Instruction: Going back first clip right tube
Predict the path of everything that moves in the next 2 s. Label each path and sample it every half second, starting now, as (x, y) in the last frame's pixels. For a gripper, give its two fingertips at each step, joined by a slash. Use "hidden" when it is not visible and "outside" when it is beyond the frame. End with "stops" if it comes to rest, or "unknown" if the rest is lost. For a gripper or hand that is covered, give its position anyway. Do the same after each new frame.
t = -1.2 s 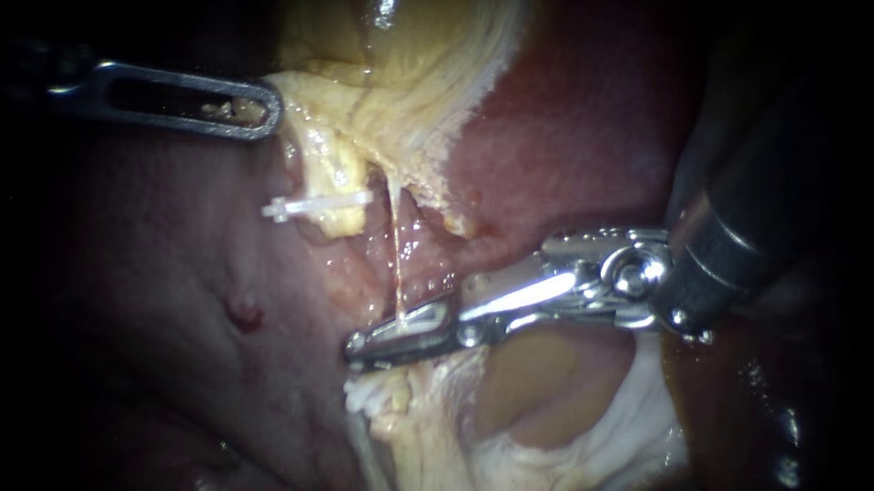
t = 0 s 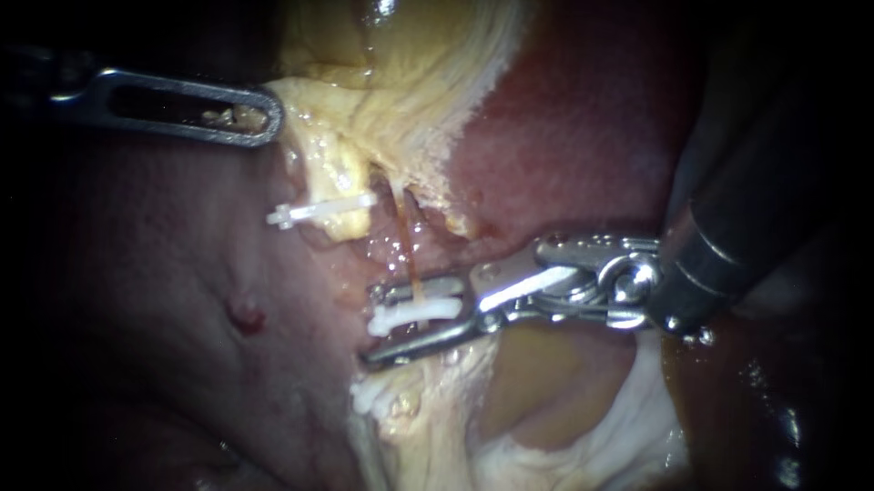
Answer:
white surgical clip: (414, 315) (415, 315) (416, 314) (427, 319) (452, 331)
yellowish gallbladder: (396, 89) (396, 89) (396, 89) (403, 93) (419, 104)
left gripper: (281, 119)/(277, 113) (281, 119)/(277, 113) (281, 119)/(277, 113) (306, 132)/(301, 126) (366, 164)/(362, 157)
right gripper: (370, 293)/(362, 360) (427, 270)/(423, 344) (484, 247)/(485, 328) (520, 234)/(524, 320) (526, 237)/(530, 325)

